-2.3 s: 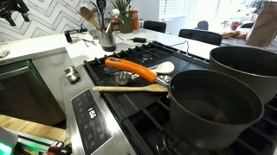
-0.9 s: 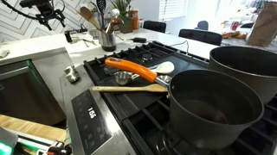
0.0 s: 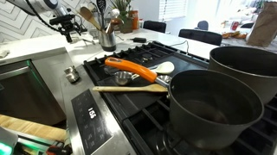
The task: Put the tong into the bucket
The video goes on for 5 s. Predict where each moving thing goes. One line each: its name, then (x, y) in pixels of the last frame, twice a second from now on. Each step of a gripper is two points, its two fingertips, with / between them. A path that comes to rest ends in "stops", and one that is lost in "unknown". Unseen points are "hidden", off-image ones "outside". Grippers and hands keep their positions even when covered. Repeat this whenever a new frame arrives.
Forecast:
metal tongs: (88, 42) (88, 42) (88, 42) (88, 42) (86, 42) (79, 37) (66, 26) (58, 17) (57, 9) (57, 6) (62, 8)
gripper: (80, 35)/(70, 39) (83, 37)/(74, 40) (86, 39)/(77, 42) (86, 41)/(81, 43) (84, 41)/(84, 41) (79, 36)/(79, 36) (67, 26)/(66, 26) (57, 14)/(57, 14) outside outside outside

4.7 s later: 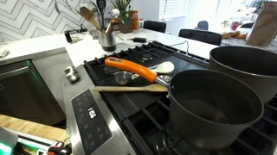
metal tongs: (57, 6) (67, 11) (76, 16) (84, 21) (93, 26) (98, 28) (91, 23) (77, 15) (76, 15) (81, 19) (86, 23)
broad wooden spoon: (94, 23) (94, 23) (94, 23) (95, 23) (97, 24) (99, 26) (97, 25) stops
black slotted spoon: (103, 17) (103, 17) (103, 17) (103, 17) (106, 17) (109, 17) stops
gripper: outside outside (68, 1)/(68, 1) (73, 5)/(73, 5) (77, 7)/(77, 7) (80, 7)/(79, 7) (78, 1)/(77, 1) outside (63, 1)/(63, 1) (71, 15)/(71, 15) (76, 17)/(76, 17)

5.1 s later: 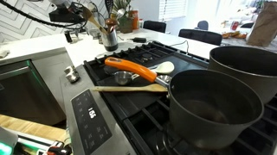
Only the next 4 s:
metal tongs: (88, 25) (93, 26) (98, 28) (100, 33) (101, 37) (100, 39) (99, 39) stops
broad wooden spoon: (97, 24) (100, 23) (103, 22) stops
gripper: (77, 16)/(77, 16) (84, 13)/(84, 13) (92, 9)/(91, 9) (91, 13)/(90, 13) (92, 19)/(92, 19) (95, 22)/(93, 22) (94, 19)/(84, 18) (94, 15)/(79, 16) (90, 19)/(76, 20)

